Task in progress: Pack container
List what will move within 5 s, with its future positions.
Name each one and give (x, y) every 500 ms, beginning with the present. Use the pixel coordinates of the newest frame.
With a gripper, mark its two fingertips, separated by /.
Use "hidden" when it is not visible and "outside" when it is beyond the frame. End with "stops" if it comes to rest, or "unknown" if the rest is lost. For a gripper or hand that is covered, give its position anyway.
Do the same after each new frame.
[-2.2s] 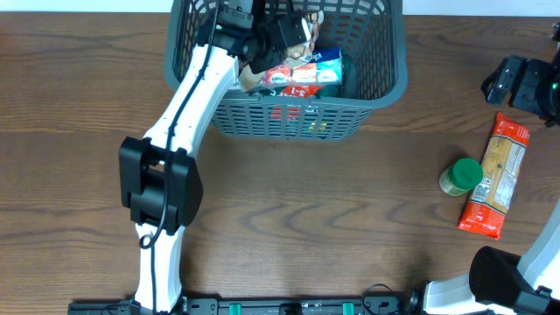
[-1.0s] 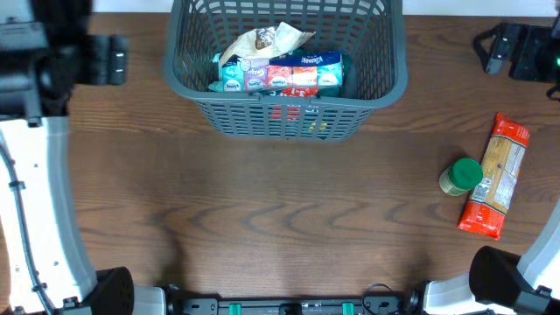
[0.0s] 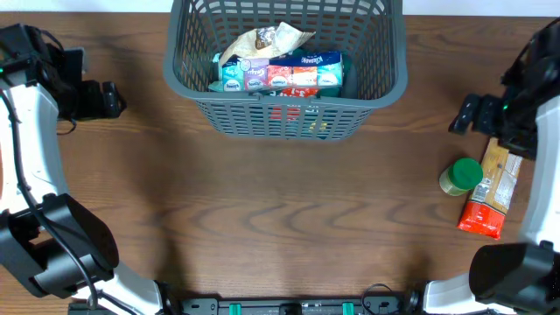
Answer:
green-lidded jar: (460, 177) (460, 177) (460, 177) (460, 177) (460, 177) (460, 177) (460, 177) (468, 160) (458, 64) (367, 19) (343, 40)
right gripper: (451, 129)/(464, 131) (430, 155)/(444, 155) (439, 162)/(455, 165) (444, 170)/(466, 176) (441, 171)/(467, 181) (444, 173)/(467, 184) (445, 174)/(466, 185) (452, 157)/(473, 169) (436, 72)/(458, 77) (352, 44)/(376, 37) (330, 51)/(350, 48)

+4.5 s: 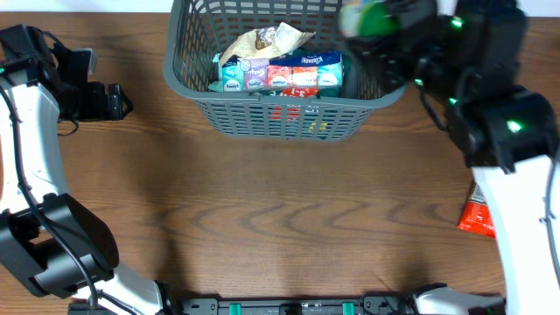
green-lidded jar: (367, 19) (343, 40) (340, 61) (341, 82) (341, 94) stops
orange spaghetti packet: (495, 176) (495, 176) (495, 176) (495, 176) (495, 176) (495, 176) (495, 176) (495, 176) (496, 174) (496, 172) (495, 88)
left gripper: (133, 107)/(128, 103) (133, 107)/(128, 103) (135, 107)/(130, 104) (138, 107)/(133, 104) (142, 106)/(137, 103) (147, 103)/(141, 100) (146, 102)/(140, 98) (145, 101)/(139, 97) (145, 101)/(139, 98) stops
right gripper: (352, 44)/(376, 37) (330, 51)/(350, 48) (386, 62)/(402, 64) (461, 74)/(473, 80) (511, 99)/(522, 107) (515, 142)/(527, 149) (485, 172)/(503, 179) (479, 172)/(503, 183) (480, 172)/(504, 184) (484, 173)/(503, 186) (480, 90)/(495, 109)

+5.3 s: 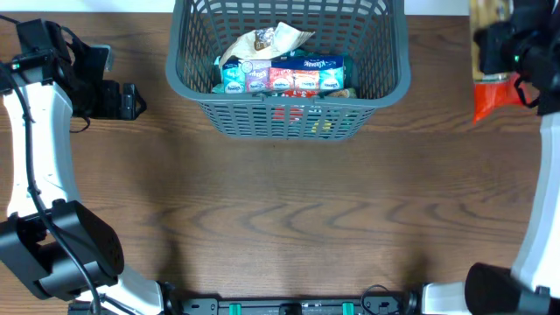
green-lidded jar: (341, 94) (341, 94) (341, 94) (341, 94) hidden hidden (347, 107) stops
orange spaghetti packet: (494, 37) (400, 27) (323, 27) (289, 49) (285, 76) (288, 96) (291, 116) stops
left gripper: (146, 107)/(141, 103) (147, 108)/(141, 104) (147, 108)/(142, 105) (147, 108)/(142, 105) (147, 108)/(142, 105) (147, 108)/(142, 105) (147, 108)/(142, 105) (147, 108)/(142, 105) (145, 106)/(140, 102) (170, 127)/(160, 132) (201, 154)/(185, 171)
right gripper: (477, 39)/(490, 63) (391, 26)/(407, 53) (327, 21)/(339, 49) (306, 41)/(306, 65) (303, 67)/(298, 86) (304, 77)/(300, 95) (305, 87)/(302, 103) (340, 23)/(346, 36) (465, 33)/(475, 40) (480, 75)/(490, 80) (463, 119)/(473, 123)

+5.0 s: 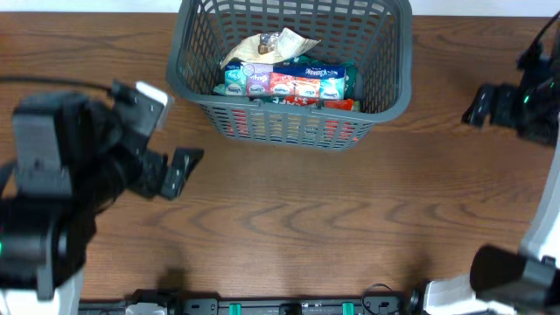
left gripper: (201, 154)/(185, 171) (184, 164)/(176, 182) (171, 167)/(168, 186) (166, 161)/(165, 180) (166, 161)/(165, 180) (166, 161)/(165, 180) (166, 161)/(165, 180) (166, 161)/(165, 180) (166, 162)/(165, 181) (166, 170)/(163, 184) (164, 155)/(84, 158)
right gripper: (463, 119)/(473, 123) (422, 171)/(432, 189) (396, 203)/(406, 230) (394, 204)/(405, 231) (388, 202)/(408, 224) (370, 186)/(430, 165) (378, 183)/(439, 170) (383, 180)/(444, 172) stops

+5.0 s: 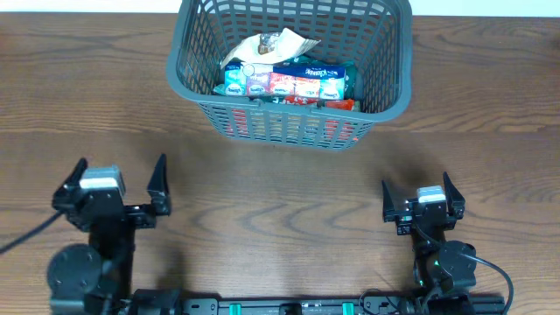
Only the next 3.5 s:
left gripper: (164, 155)/(84, 158) (185, 163)/(117, 166) (206, 177)/(144, 170) (214, 183)/(155, 171) stops

